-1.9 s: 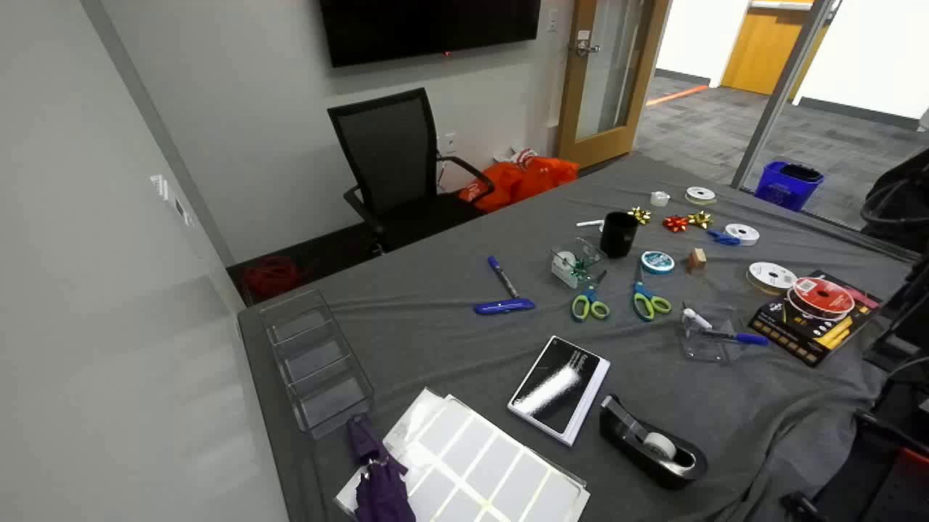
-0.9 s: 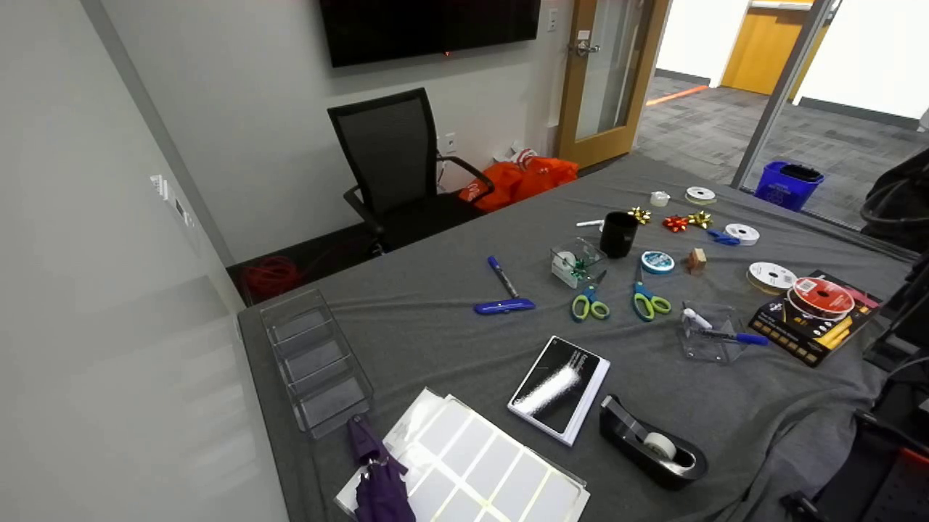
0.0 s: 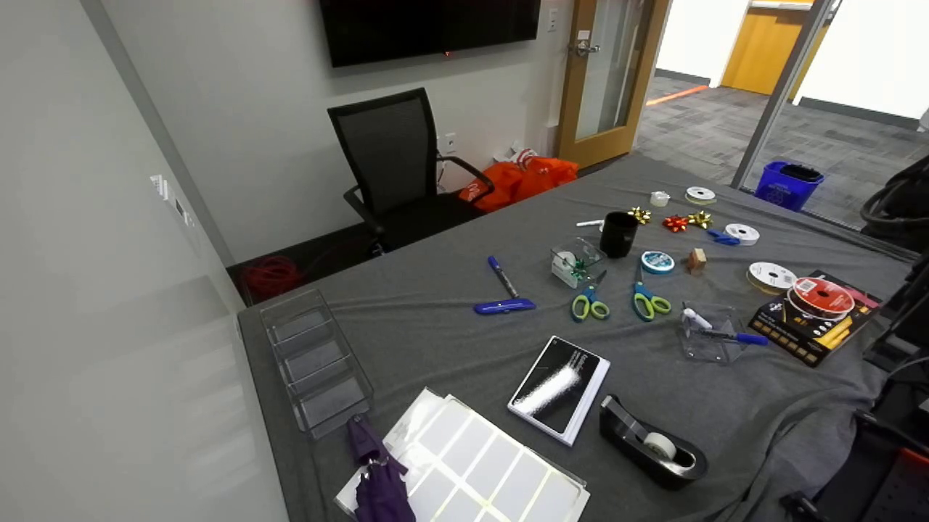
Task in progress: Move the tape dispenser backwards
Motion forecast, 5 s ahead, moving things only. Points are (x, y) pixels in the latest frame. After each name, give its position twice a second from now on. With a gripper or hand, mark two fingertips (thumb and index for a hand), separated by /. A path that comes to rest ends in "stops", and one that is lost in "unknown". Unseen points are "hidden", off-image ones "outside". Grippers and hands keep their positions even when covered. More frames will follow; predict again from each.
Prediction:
gripper: (887, 312)/(876, 354) (870, 318)/(856, 359) (782, 330)/(766, 366) (774, 333)/(757, 369) (749, 371)/(721, 412) (729, 404)/(701, 447) (699, 418)/(671, 453) (684, 427)/(657, 460) (675, 437)/(651, 470) (673, 441)/(651, 476) (687, 435)/(669, 467)

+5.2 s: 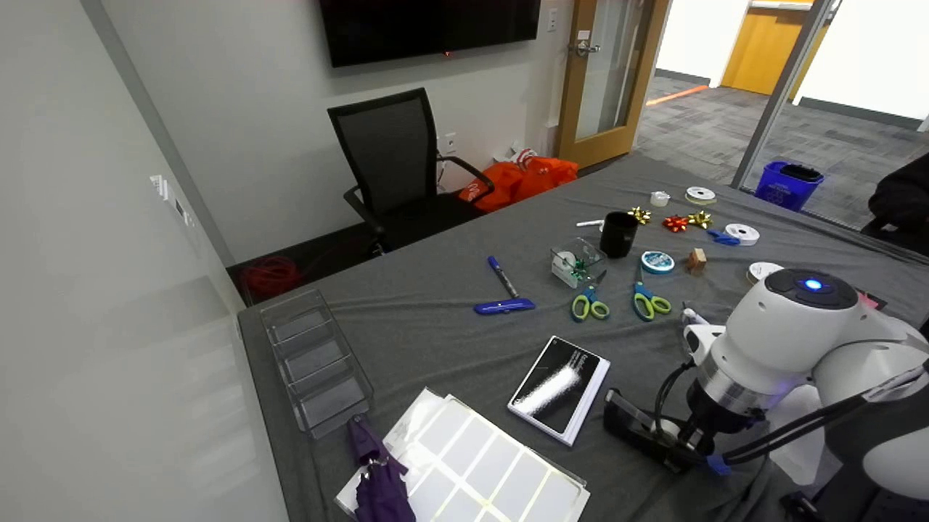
black tape dispenser: (656, 432) (656, 434) (639, 442) (625, 408) (625, 400) (634, 405) stops
human hand: outside outside (926, 152)/(925, 165) (916, 156)/(925, 166) (919, 170)/(926, 180) (919, 187)/(925, 197) (914, 194)/(923, 203) (909, 200)/(922, 210) outside outside outside
gripper: (687, 436)/(671, 464) (686, 438)/(671, 467) (671, 440)/(650, 466) (649, 389)/(622, 406) (646, 383)/(617, 399) (665, 409)/(638, 431) (675, 405)/(643, 431) (677, 394)/(640, 422) (664, 401)/(634, 423) (655, 400)/(630, 417) (650, 404)/(624, 421)

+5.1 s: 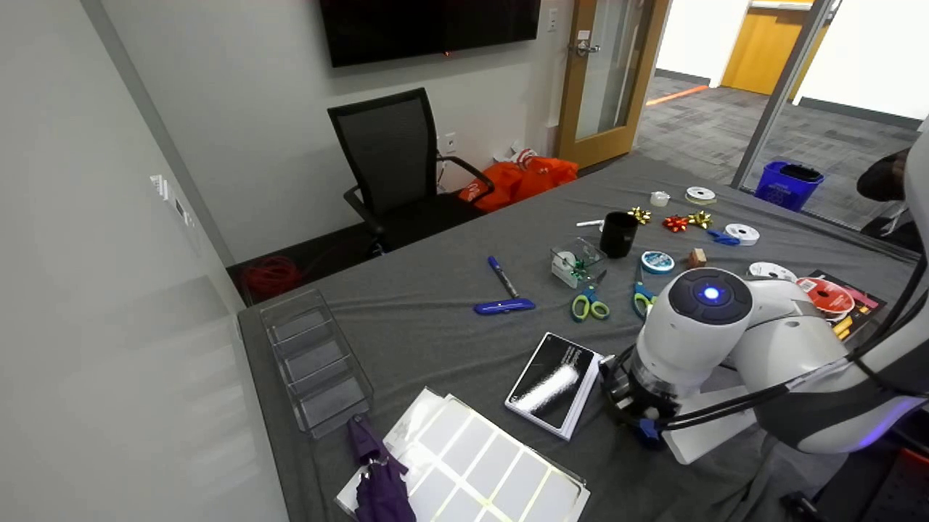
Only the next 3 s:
black tape dispenser: (633, 399) (610, 375) (589, 358) (571, 361) (558, 369) stops
gripper: (648, 404)/(621, 420) (625, 385)/(593, 395) (608, 355)/(574, 355) (595, 369)/(562, 363) (576, 380)/(543, 370) (575, 377)/(528, 364) (585, 364)/(533, 356)

